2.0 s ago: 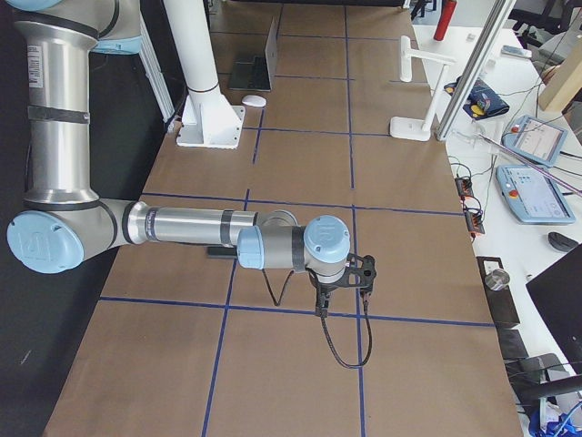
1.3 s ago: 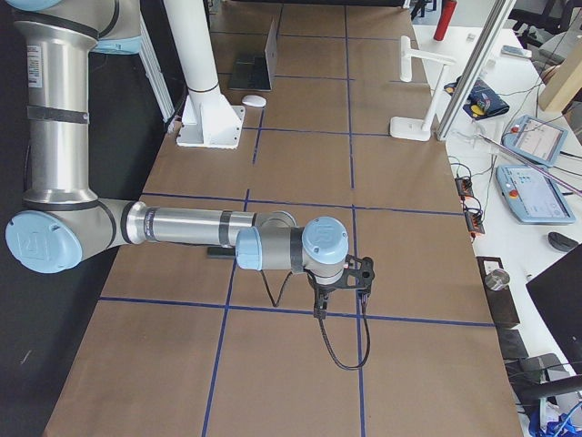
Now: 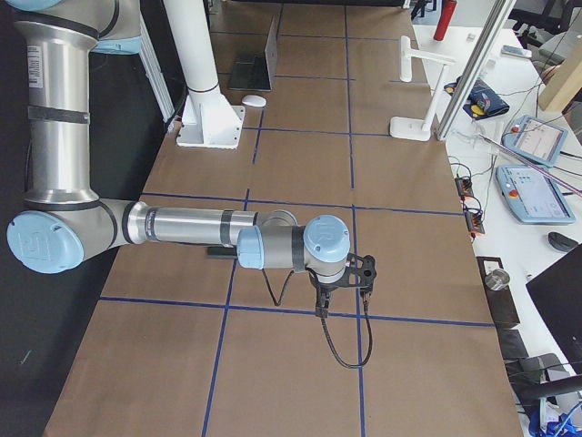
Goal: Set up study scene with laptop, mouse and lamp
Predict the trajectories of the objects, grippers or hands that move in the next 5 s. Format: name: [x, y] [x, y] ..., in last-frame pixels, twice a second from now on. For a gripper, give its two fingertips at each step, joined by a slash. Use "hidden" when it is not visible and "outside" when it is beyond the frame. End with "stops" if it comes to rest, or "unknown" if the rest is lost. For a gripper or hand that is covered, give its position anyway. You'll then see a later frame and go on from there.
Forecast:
robot's left gripper: outside outside outside outside outside/[301, 2] [273, 12]/[291, 17] [266, 20]/[284, 24] [260, 27]/[279, 30] [257, 31]/[276, 34] [255, 35]/[273, 39] [256, 39]/[271, 42]
robot's right gripper: [329, 275]/[324, 308] [329, 275]/[324, 308] [329, 274]/[325, 307] [330, 273]/[326, 306] [338, 264]/[335, 297] stops

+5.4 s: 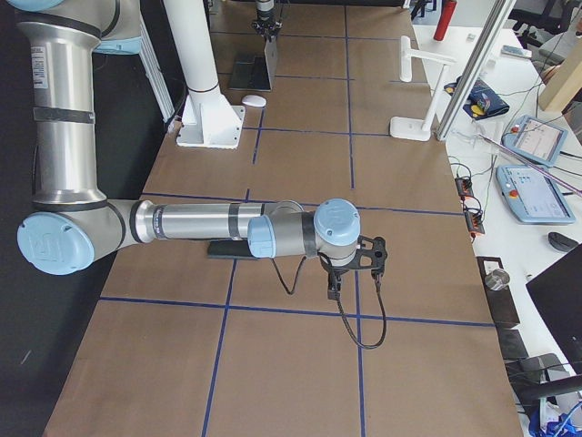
grey laptop: [256, 64] [262, 62] [278, 63] [299, 68] [318, 82] [337, 97] [342, 111] [342, 118] [341, 121] stops
robot's left gripper: [264, 38]/[272, 39] [277, 31]/[277, 31] [288, 28]/[289, 28] [314, 31]/[315, 31] [337, 46]/[338, 46] [351, 62]/[352, 61] [357, 77]/[358, 76] [354, 87]/[355, 87] [354, 90]/[355, 90] [346, 91]/[363, 86] [341, 84]/[363, 78]

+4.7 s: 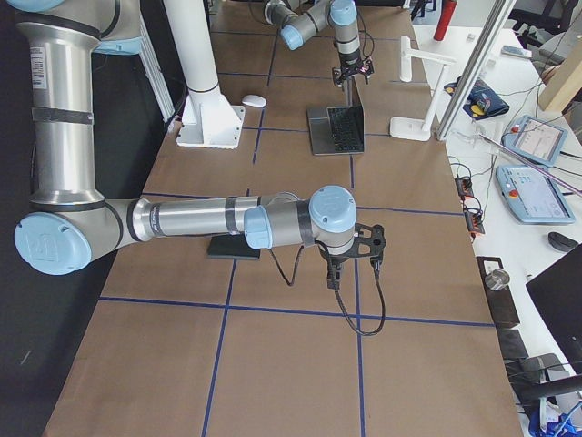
black mouse pad: [234, 241] [234, 241] [234, 241] [234, 241] [234, 241] [234, 241] [234, 241] [234, 241] [234, 241] [238, 237] [256, 220]
robot's left gripper: [344, 89]/[365, 83] [334, 75]/[356, 71] [313, 51]/[330, 54] [302, 44]/[317, 49] [299, 45]/[314, 51] [296, 48]/[310, 54] stops
robot's right gripper: [339, 247]/[336, 280] [340, 245]/[337, 277] [328, 224]/[324, 254] [298, 211]/[293, 237] [262, 222]/[257, 247] [245, 234]/[241, 258] [242, 235]/[237, 258] [240, 239]/[235, 261] [238, 243]/[234, 264] [238, 255]/[238, 256] [250, 247]/[249, 248]

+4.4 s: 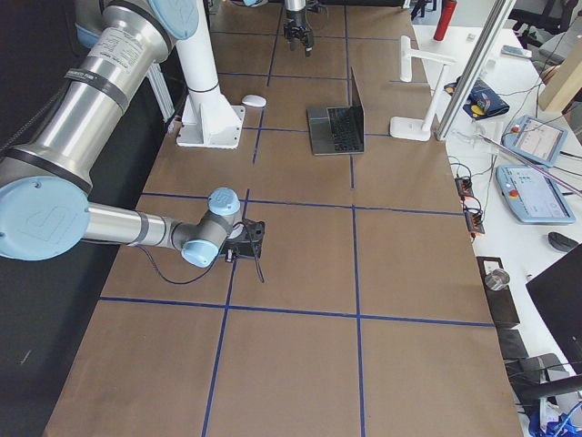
black mouse pad: [234, 241] [251, 225] [268, 208] [287, 195] [306, 183] [325, 172] [330, 173] stops
robot's left gripper: [293, 49]/[307, 55] [293, 50]/[307, 56] [293, 50]/[307, 56] [294, 50]/[308, 55] [294, 49]/[308, 55] [295, 49]/[308, 55] [295, 49]/[308, 55] [294, 50]/[307, 56] [284, 57]/[293, 66] [273, 66]/[274, 77] [261, 80]/[260, 91]
robot's right gripper: [238, 254]/[237, 257] [244, 252]/[244, 252] [269, 223]/[268, 223] [289, 199]/[289, 199] [308, 182]/[308, 182] [326, 180]/[326, 181] [335, 180]/[335, 181] [338, 174]/[338, 186] [350, 163]/[348, 183] [358, 162]/[358, 183] [355, 163]/[357, 184]

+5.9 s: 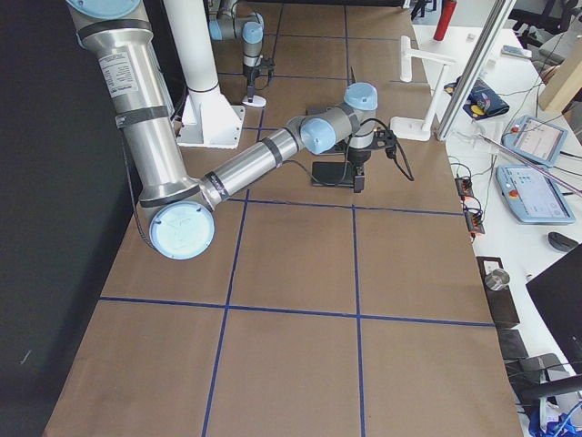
white computer mouse: [254, 101] [254, 101] [254, 101] [256, 101] [258, 98] [261, 96] [276, 106] [292, 116] [304, 129] [316, 142] [328, 155]
robot's left gripper: [251, 89]/[250, 101] [252, 92]/[251, 103] [252, 94]/[252, 103] [253, 95]/[253, 103] [254, 94]/[254, 102] [259, 90]/[259, 97] [272, 96]/[273, 102] [289, 111]/[289, 118] [310, 127]/[311, 134] [323, 145]/[324, 152] [326, 151]/[327, 159]

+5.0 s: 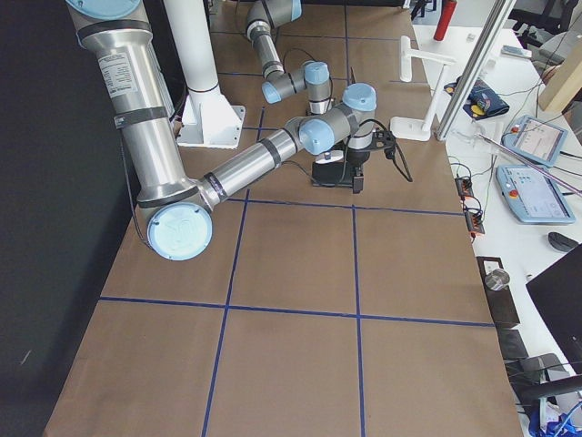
white computer mouse: [329, 157] [332, 163] [335, 169] [336, 170] [336, 170] [336, 170] [336, 170] [336, 170] hidden hidden hidden
robot's left gripper: [326, 152]/[327, 159] [329, 156]/[330, 163] [330, 163]/[331, 165] [330, 161]/[331, 167] [336, 153]/[338, 162] [347, 126]/[351, 134] [340, 90]/[345, 94] [328, 70]/[332, 73] [325, 51]/[328, 53] [330, 30]/[331, 34] [334, 1]/[333, 8]
robot's right gripper: [354, 171]/[356, 192] [353, 170]/[356, 192] [353, 170]/[356, 191] [353, 170]/[356, 191] [353, 171]/[356, 192] [353, 173]/[355, 194] [353, 175]/[357, 197] [353, 177]/[357, 199] [350, 190]/[355, 212] [344, 213]/[350, 237] [332, 242]/[338, 270]

